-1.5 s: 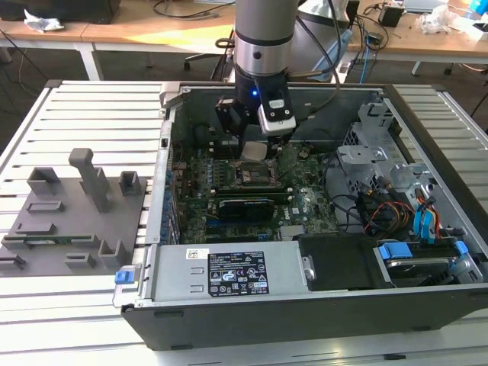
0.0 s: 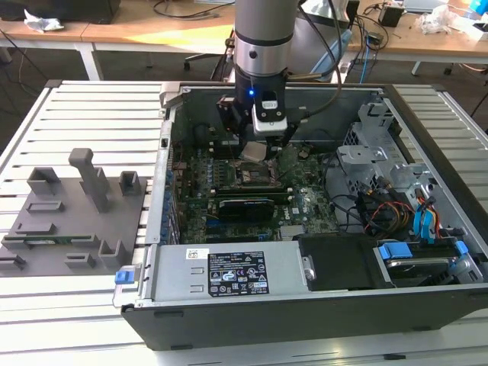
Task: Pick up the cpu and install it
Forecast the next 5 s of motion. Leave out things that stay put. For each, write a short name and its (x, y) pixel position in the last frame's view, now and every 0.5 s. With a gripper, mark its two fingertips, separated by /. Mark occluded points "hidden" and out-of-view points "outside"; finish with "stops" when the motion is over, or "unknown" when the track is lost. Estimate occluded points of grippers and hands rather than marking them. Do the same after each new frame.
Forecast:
gripper: (267, 158)/(244, 151) (266, 159)/(245, 151) (266, 161)/(246, 151) (266, 162)/(247, 151) (265, 163)/(248, 151) (264, 165)/(249, 151) (263, 166)/(250, 151) (262, 167)/(251, 151) (260, 168)/(252, 152) stops

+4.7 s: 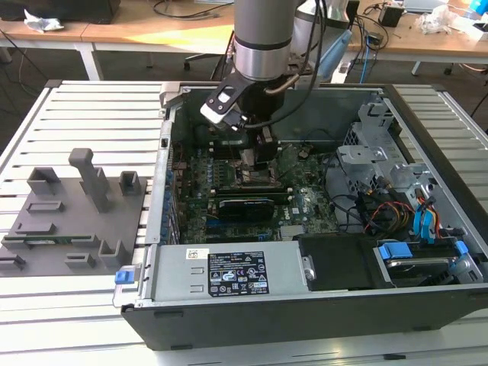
square silver CPU: (253, 156) (253, 157) (253, 157) (252, 158) (253, 160) (253, 163) (253, 165) (254, 168) stops
gripper: (258, 169)/(253, 153) (258, 169)/(254, 153) (257, 171)/(254, 155) (256, 169)/(253, 153) (256, 171)/(252, 154) (255, 173)/(252, 157) (257, 175)/(254, 160) (257, 179)/(254, 163) stops

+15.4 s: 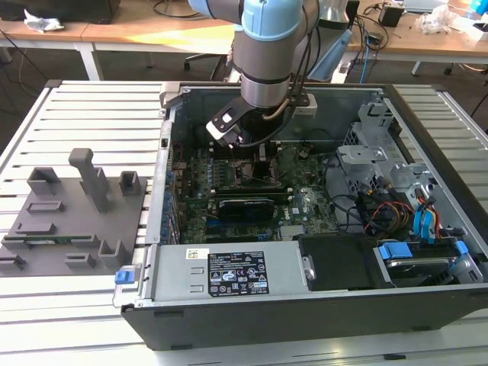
gripper: (257, 181)/(255, 166) (257, 182)/(255, 164) (258, 175)/(256, 157) (258, 173)/(256, 155) (258, 169)/(257, 159) (257, 164)/(257, 164) (257, 164)/(257, 164) (257, 167)/(257, 167) (256, 170)/(256, 170) stops

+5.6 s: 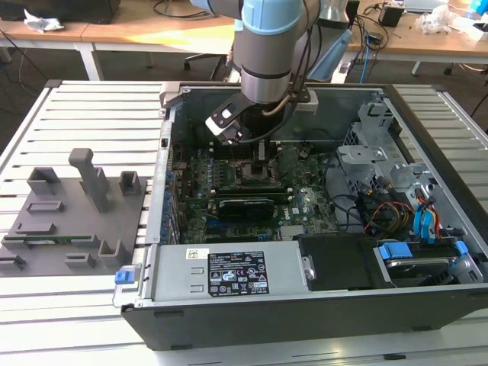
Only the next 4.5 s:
gripper: (256, 171)/(256, 171) (257, 161)/(257, 160) (258, 157)/(258, 156) (258, 157)/(258, 156) (258, 157)/(258, 156) (258, 155)/(258, 155) (259, 150)/(259, 150) (259, 146)/(259, 146) stops

